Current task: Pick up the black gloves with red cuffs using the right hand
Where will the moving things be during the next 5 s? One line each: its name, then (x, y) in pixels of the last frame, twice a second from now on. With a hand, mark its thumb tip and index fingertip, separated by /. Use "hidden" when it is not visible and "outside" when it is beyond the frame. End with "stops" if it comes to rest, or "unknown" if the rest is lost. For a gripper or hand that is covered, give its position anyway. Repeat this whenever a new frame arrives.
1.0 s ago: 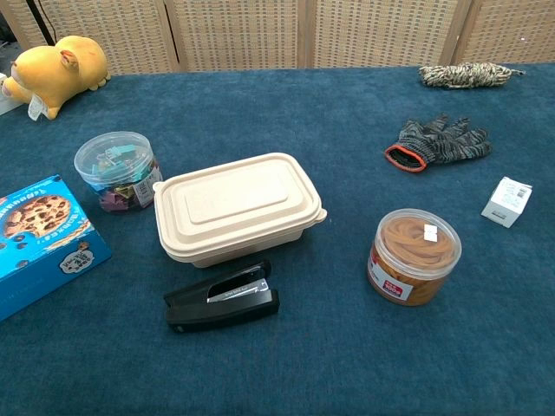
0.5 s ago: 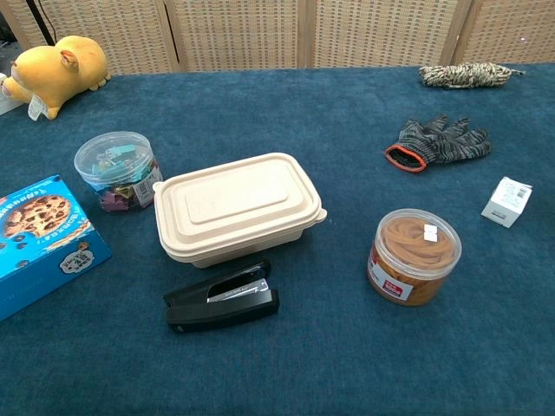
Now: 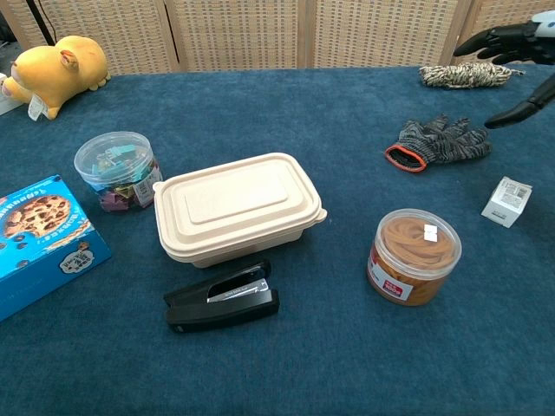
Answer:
black knit glove with red cuff: (439, 144) (439, 144) (439, 144) (450, 144) (457, 147) (459, 149) (459, 149) (461, 150) (461, 151) (438, 137) (387, 108)
left robot hand: outside outside outside outside outside outside outside outside outside (0, 195)/(50, 96) (63, 187)/(149, 80)
right robot hand: (486, 125)/(454, 54) (432, 115)/(414, 86) (409, 128)/(394, 110) (442, 138)/(427, 119) (465, 140)/(442, 109) (465, 160)/(428, 107) (463, 176)/(423, 116) (456, 168)/(433, 128) (448, 158)/(435, 129) (426, 139)/(414, 112) (376, 107)/(362, 77)

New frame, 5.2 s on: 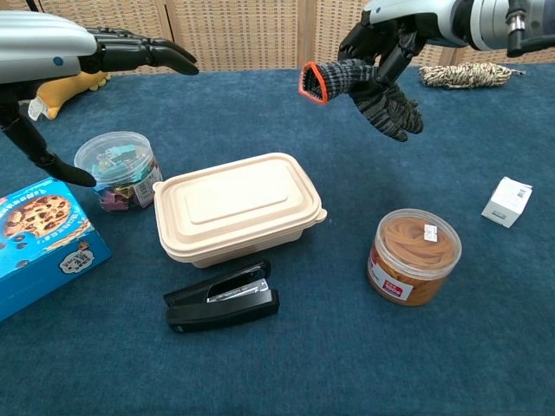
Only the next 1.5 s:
black knit glove with red cuff: (364, 95) (353, 99) (342, 102) (331, 106)
left robot hand: (95, 183)/(198, 72) (132, 187)/(232, 77) (170, 191)/(266, 82) (208, 195)/(300, 87)
right robot hand: (354, 94)/(339, 61) (340, 96)/(327, 60) (326, 99)/(314, 60) (312, 101)/(302, 59)

